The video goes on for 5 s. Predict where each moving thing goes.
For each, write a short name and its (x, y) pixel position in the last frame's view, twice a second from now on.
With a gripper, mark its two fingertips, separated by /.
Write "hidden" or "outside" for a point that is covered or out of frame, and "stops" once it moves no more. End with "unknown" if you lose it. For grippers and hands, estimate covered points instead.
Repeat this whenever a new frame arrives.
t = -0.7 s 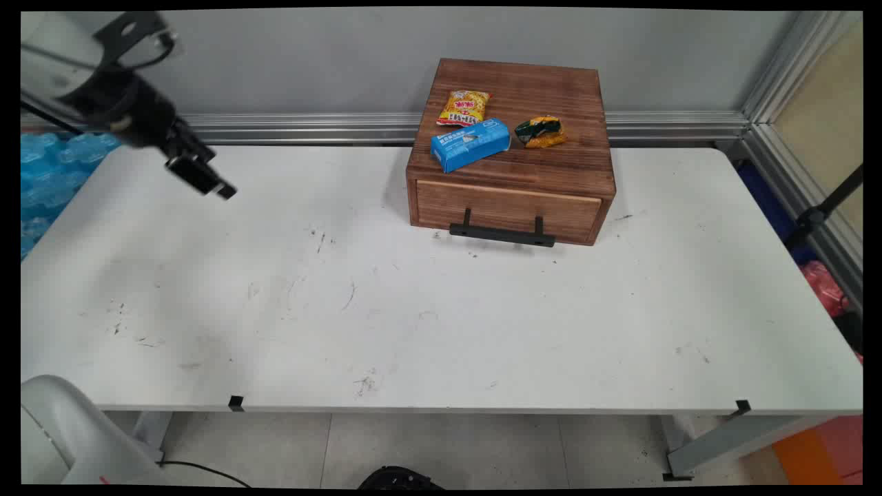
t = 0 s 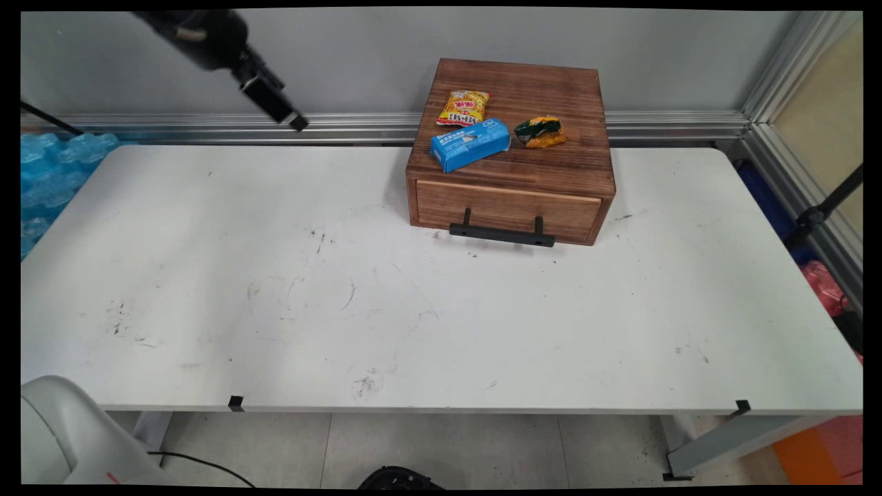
black robot gripper: (303, 125)/(278, 91) (371, 119)/(351, 81) (438, 113)/(423, 70) (479, 152)/(467, 107) (499, 205)/(492, 160) (496, 239)/(494, 193) (496, 260)/(496, 213) (499, 274)/(499, 226) (499, 280)/(499, 231) (500, 286)/(500, 236) (499, 299)/(499, 247)

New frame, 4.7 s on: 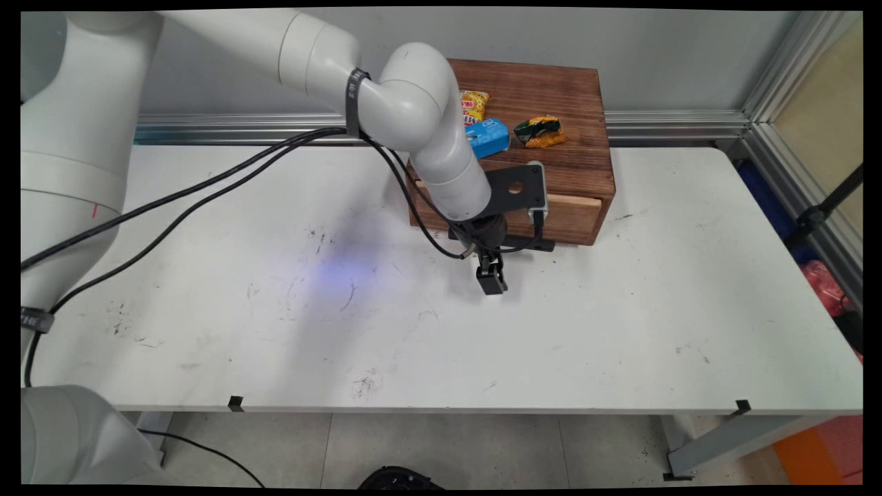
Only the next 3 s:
wooden drawer with black handle: (507, 203) (507, 212) (506, 222) (506, 232) (504, 244) (503, 259) (502, 272)
black robot gripper: (500, 289)/(500, 238) (497, 308)/(498, 255) (494, 326)/(496, 271) (491, 343)/(494, 286) (481, 367)/(485, 307) (472, 400)/(478, 336) (468, 426)/(475, 360)

